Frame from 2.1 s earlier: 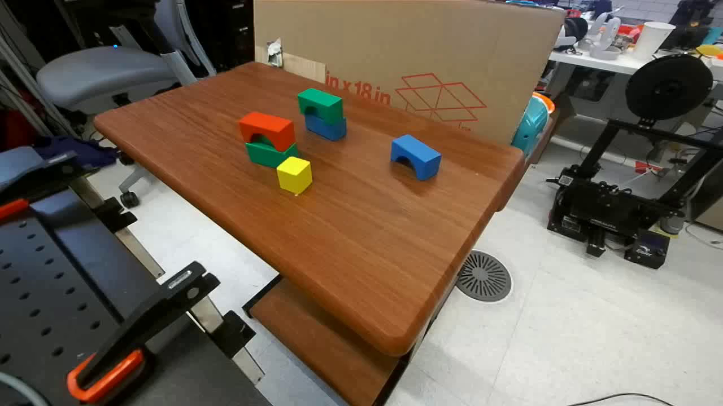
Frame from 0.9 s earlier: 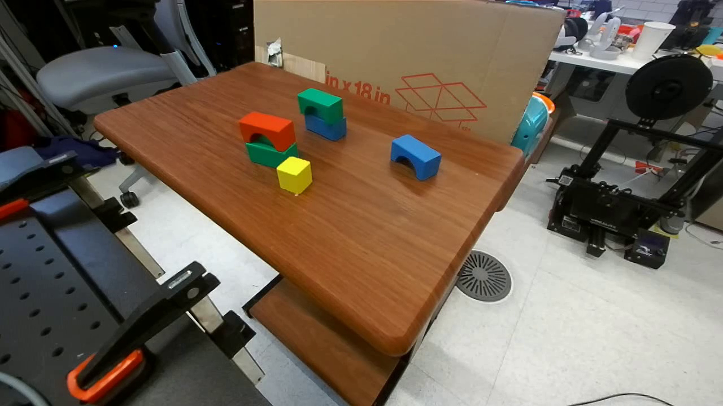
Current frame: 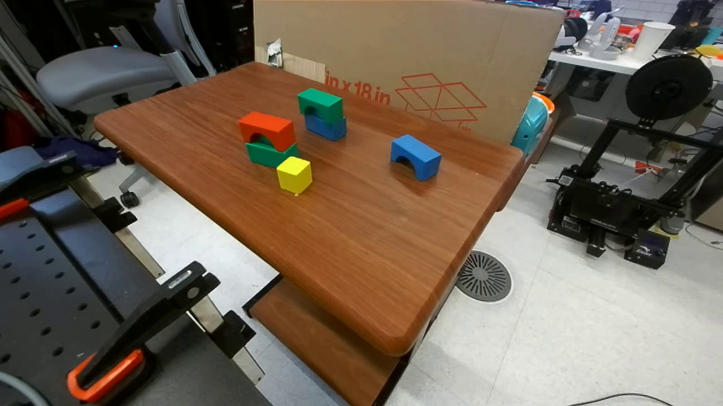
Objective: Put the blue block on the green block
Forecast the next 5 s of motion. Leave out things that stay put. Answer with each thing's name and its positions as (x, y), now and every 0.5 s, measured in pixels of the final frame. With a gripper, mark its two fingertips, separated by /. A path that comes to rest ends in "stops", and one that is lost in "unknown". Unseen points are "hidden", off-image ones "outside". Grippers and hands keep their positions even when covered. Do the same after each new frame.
gripper: outside outside outside outside outside (386, 71)/(344, 44) (430, 140)/(387, 107) (430, 153)/(389, 122) (431, 160)/(391, 131) (440, 166)/(399, 141) (435, 170)/(405, 153)

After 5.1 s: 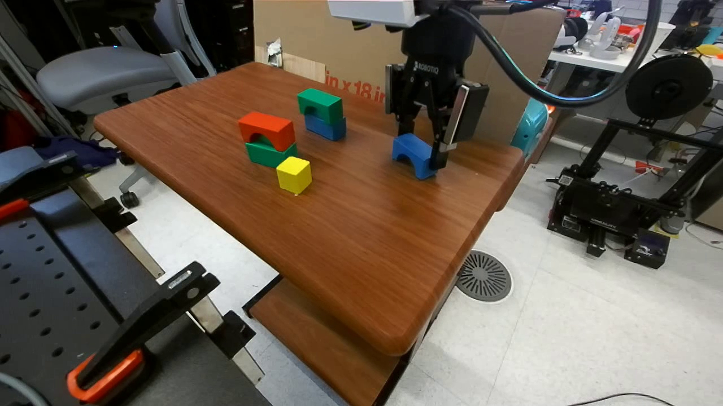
blue arch block: (416, 156) (409, 130) (396, 67) (354, 53) (330, 57) (319, 63) (319, 64) (320, 68) (320, 73) (320, 78) (319, 80)
gripper: (434, 170)/(404, 152) (429, 149)/(400, 132) (416, 79)/(385, 67) (371, 61)/(341, 52) (350, 68)/(320, 60) (340, 71)/(309, 65) (340, 72)/(309, 67) (343, 75)/(312, 70) (340, 85)/(309, 80) stops

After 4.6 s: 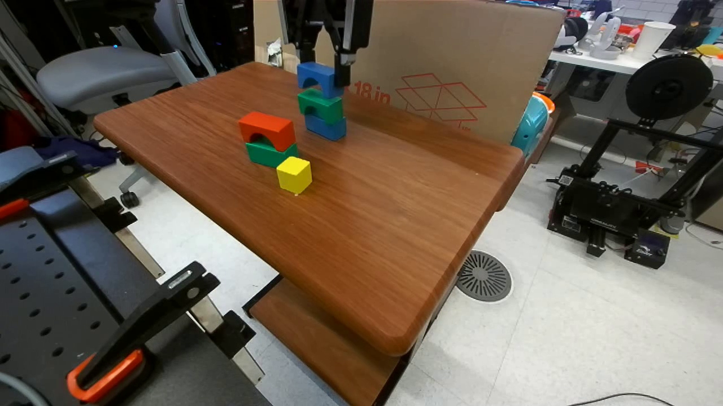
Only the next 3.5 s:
gripper: (342, 87)/(311, 82) (341, 88)/(311, 83) (341, 90)/(311, 84) (337, 89)/(307, 84) (339, 90)/(309, 85) (346, 87)/(305, 80) (349, 75)/(306, 68) (341, 14)/(292, 8)

